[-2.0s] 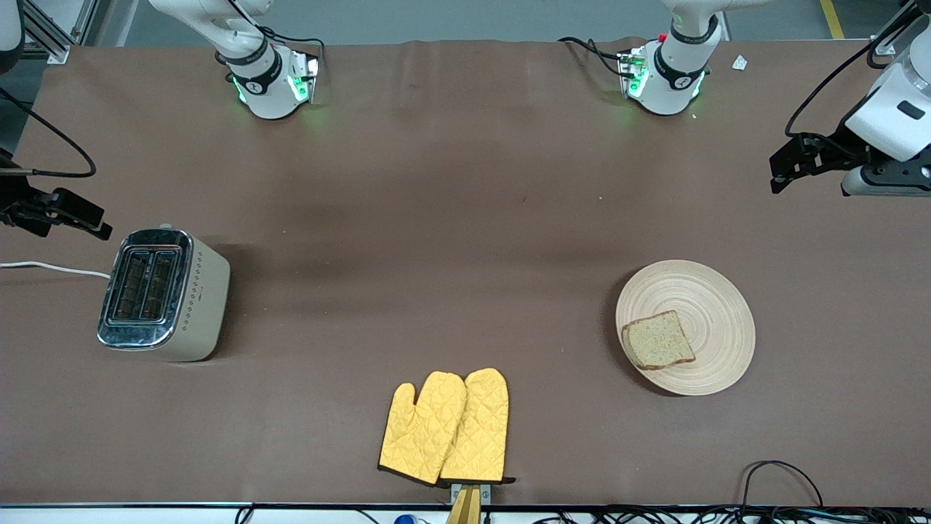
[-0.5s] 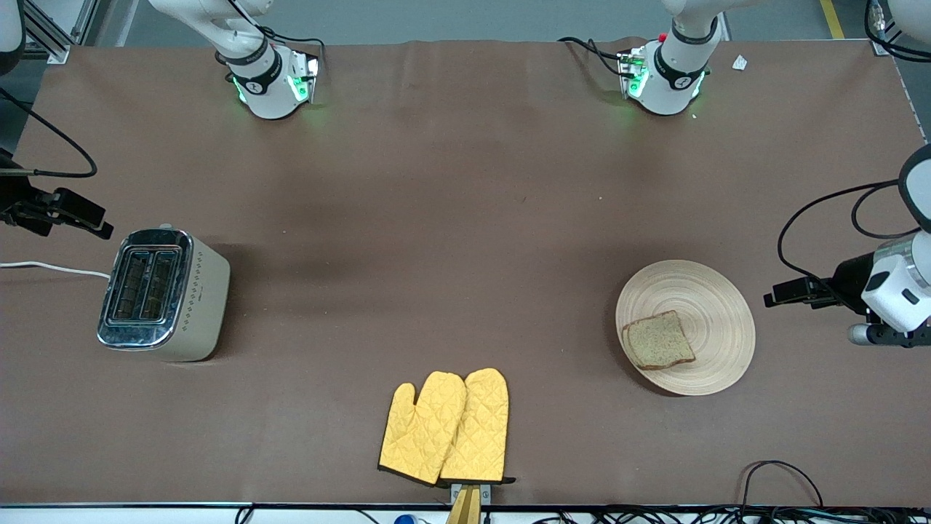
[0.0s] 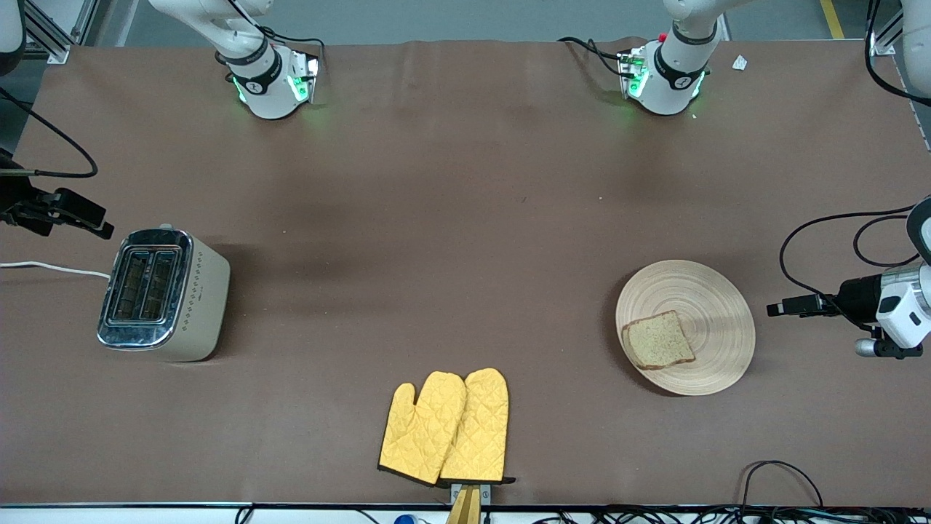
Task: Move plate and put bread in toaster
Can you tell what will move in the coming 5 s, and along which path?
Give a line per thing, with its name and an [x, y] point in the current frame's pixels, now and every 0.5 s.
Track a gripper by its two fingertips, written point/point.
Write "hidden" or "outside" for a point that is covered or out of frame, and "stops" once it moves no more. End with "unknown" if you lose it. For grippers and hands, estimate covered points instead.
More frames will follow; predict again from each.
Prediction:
round wooden plate: [685, 327] [685, 327] [685, 327] [685, 327] [684, 327] [666, 327] [607, 322] [513, 299] [448, 290] [432, 290] [432, 290]
slice of bread: [658, 341] [658, 341] [658, 341] [658, 341] [655, 341] [634, 337] [572, 331] [478, 304] [415, 294] [402, 295] [402, 295]
robot's left gripper: [770, 312]/[799, 313] [767, 310]/[781, 316] [749, 317]/[755, 321] [739, 319]/[743, 321] [740, 319]/[742, 320] [727, 325]/[728, 326] [674, 328]/[675, 330] [572, 310]/[573, 312] [497, 301]/[499, 302] [488, 302]/[491, 304] [563, 343]/[578, 352]
robot's right gripper: [53, 231]/[109, 234] [53, 231]/[109, 234] [54, 232]/[111, 234] [54, 233]/[110, 235] [54, 233]/[110, 236] [54, 233]/[110, 236] [55, 233]/[111, 236] [58, 236]/[113, 239] [111, 268]/[163, 269] [215, 307]/[261, 305] [294, 317]/[333, 317]

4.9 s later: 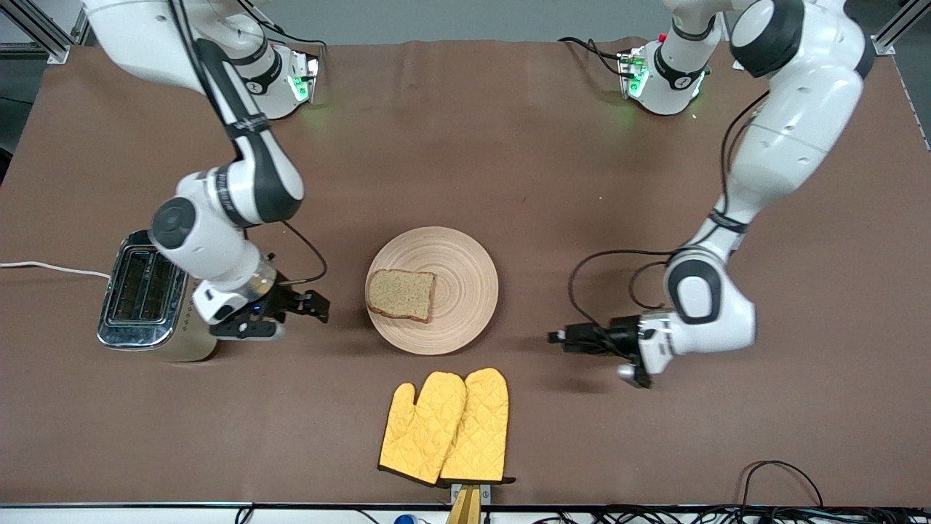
slice of bread: [402, 295] [402, 295] [402, 295] [402, 295] [402, 295] [399, 295] [397, 295] [393, 294] [339, 309] [245, 322] [171, 309]
robot's left gripper: [550, 339]/[563, 347] [648, 352]/[674, 360] [688, 308]/[731, 313] [743, 251]/[799, 256] [799, 212]/[867, 210] [796, 175]/[864, 173] [798, 170]/[864, 170] [795, 171]/[861, 171] [789, 171]/[855, 172] [782, 177]/[847, 179] [787, 178]/[853, 180]
robot's right gripper: [286, 319]/[325, 319] [343, 291]/[380, 293] [359, 288]/[387, 289] [358, 289]/[382, 291] [359, 288]/[380, 290] [361, 289]/[376, 290] [366, 289]/[370, 290] [366, 286]/[368, 286] [312, 296]/[313, 296] [213, 314]/[215, 314] [130, 298]/[132, 298]

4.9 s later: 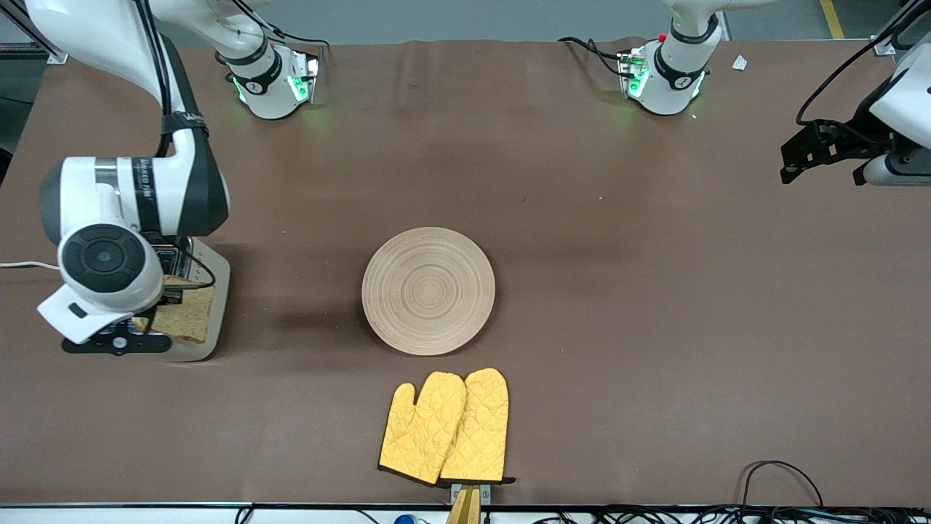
slice of bread: [175, 311] [141, 294] [130, 284] [135, 282] hidden hidden hidden hidden [156, 291] stops
robot's left gripper: [786, 178]/[852, 180] [798, 179]/[868, 179] [799, 176]/[868, 176] [774, 175]/[839, 178] [764, 182]/[828, 185] [764, 183]/[828, 186] [764, 185]/[827, 188] stops
robot's right gripper: [137, 301]/[139, 301] [96, 286]/[98, 286] [74, 276]/[77, 276] [81, 273]/[84, 273] [89, 279]/[91, 279] [107, 293]/[110, 293] [113, 296]/[116, 296] [111, 294]/[139, 296] [96, 291]/[157, 299] [61, 269]/[119, 282] [54, 206]/[109, 216]

